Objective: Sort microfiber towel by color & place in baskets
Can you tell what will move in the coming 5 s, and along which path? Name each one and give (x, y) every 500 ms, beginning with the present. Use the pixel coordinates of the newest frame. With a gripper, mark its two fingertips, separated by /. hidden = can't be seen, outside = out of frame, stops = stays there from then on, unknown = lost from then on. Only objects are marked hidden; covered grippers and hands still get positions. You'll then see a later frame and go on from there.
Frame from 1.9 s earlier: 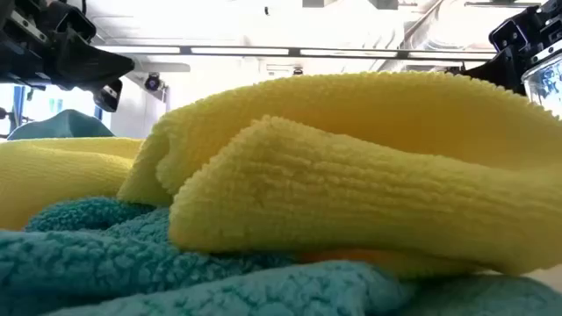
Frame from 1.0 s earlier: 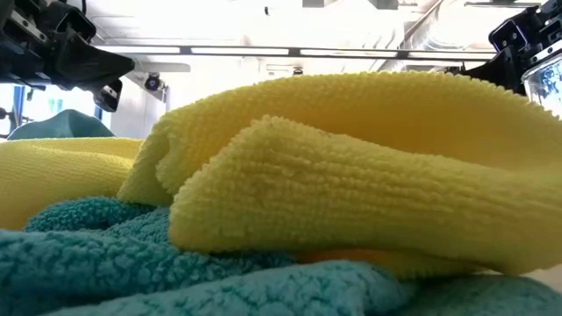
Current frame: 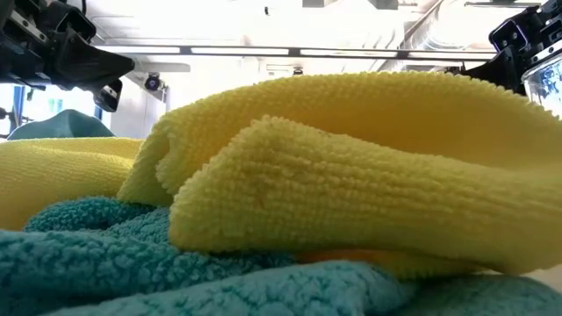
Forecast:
robot's right gripper: (445, 82)/(445, 82) (445, 83)/(445, 83) (445, 83)/(445, 83) (440, 41)/(440, 41) (449, 53)/(449, 53) (468, 100)/(470, 101) (509, 161)/(525, 163) (539, 192)/(546, 193) (499, 90)/(500, 90) outside outside

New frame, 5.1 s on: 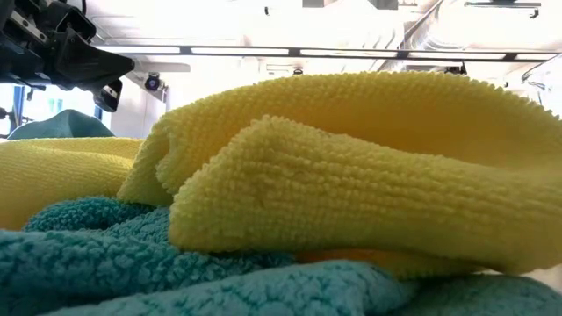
robot's left gripper: (132, 66)/(132, 66) (132, 66)/(132, 66) (132, 66)/(132, 66) (132, 66)/(132, 66) (132, 66)/(132, 66) (132, 66)/(132, 66) (132, 66)/(132, 66) (132, 66)/(132, 66) (132, 14)/(132, 14) (154, 32)/(154, 32) (205, 31)/(205, 31)
robot's right gripper: outside outside outside outside outside (498, 93)/(498, 96) (398, 91)/(398, 92) (352, 83)/(352, 83) (351, 86)/(351, 86) (355, 98)/(355, 98) (396, 73)/(396, 73)

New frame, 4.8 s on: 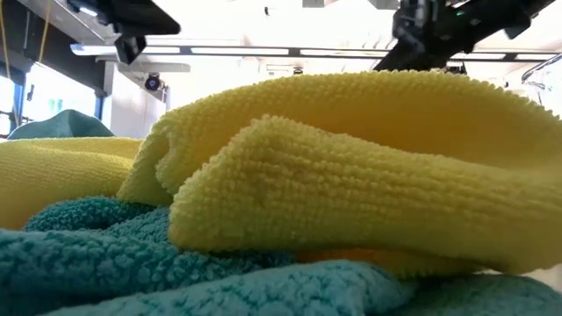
yellow microfiber towel: hidden hidden hidden hidden hidden (276, 95) (238, 70) (185, 73) (138, 95) (154, 125) hidden
robot's left gripper: (184, 31)/(184, 31) (258, 12)/(258, 12) (314, 19)/(324, 1) (296, 143)/(311, 135) (280, 193)/(288, 192) (284, 88)/(284, 88) (228, 19)/(228, 19) (178, 23)/(178, 23) (133, 56)/(133, 56) (158, 91)/(158, 91) (161, 156)/(161, 156)
robot's right gripper: (371, 77)/(371, 77) (415, 65)/(415, 65) (435, 68)/(435, 68) (443, 75)/(443, 75) (444, 77)/(444, 77) (442, 78)/(442, 78) (423, 73)/(423, 73) (409, 72)/(409, 72) stops

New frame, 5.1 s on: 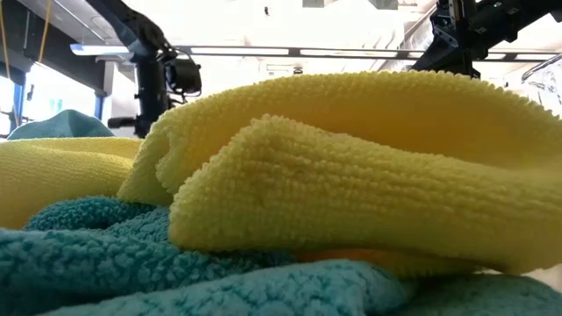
robot's left gripper: (157, 162)/(157, 162) (152, 184)/(160, 184) (153, 185)/(161, 186) (153, 185)/(161, 186) (153, 185)/(161, 185) (153, 185)/(161, 185) (153, 185)/(162, 185) (148, 172)/(156, 173) (149, 127)/(156, 126) (163, 68)/(168, 66) (172, 52)/(176, 50)
robot's right gripper: (407, 76)/(407, 76) (407, 76)/(407, 76) (407, 75)/(407, 75) (408, 76)/(408, 76) (408, 76)/(408, 76) (372, 91)/(372, 91) (334, 92)/(334, 92) (297, 82)/(297, 82) (278, 85)/(278, 85) (277, 81)/(277, 81) (268, 117)/(270, 118)

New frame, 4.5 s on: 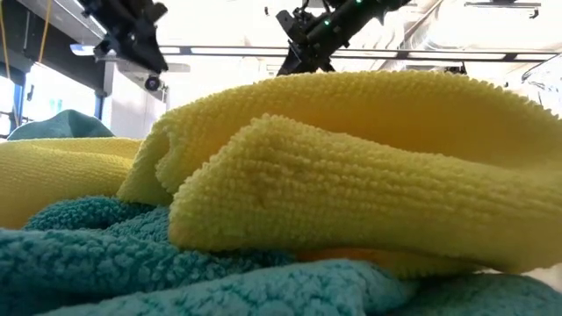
blue microfiber towel: hidden hidden hidden hidden hidden (337, 40) (381, 15) hidden hidden hidden hidden
robot's left gripper: (163, 68)/(168, 66) (172, 52)/(176, 50) (173, 51)/(177, 48) (176, 48)/(180, 44) (188, 45)/(189, 41) (180, 25)/(180, 17) (165, 4)/outside outside outside stops
robot's right gripper: (277, 81)/(277, 81) (268, 117)/(270, 118) (267, 160)/(280, 161) (280, 183)/(287, 183) (294, 105)/(295, 105) outside outside outside outside outside outside

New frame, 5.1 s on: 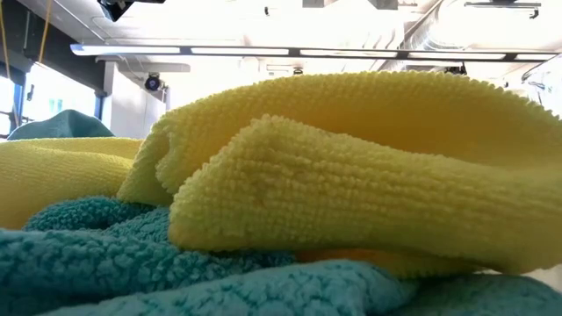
robot's left gripper: (165, 1)/outside (164, 1)/outside (168, 10)/(166, 0) (168, 11)/(166, 1) (175, 18)/(175, 10) (185, 35)/(187, 30) (184, 31)/(185, 28) (161, 48)/(161, 48) (44, 50)/(51, 51) outside outside
robot's right gripper: outside outside outside outside outside (404, 69)/(405, 69) (375, 98)/(375, 98) (397, 69)/(397, 69) (414, 79)/(414, 79) (418, 82)/(418, 82) (418, 82)/(418, 82)

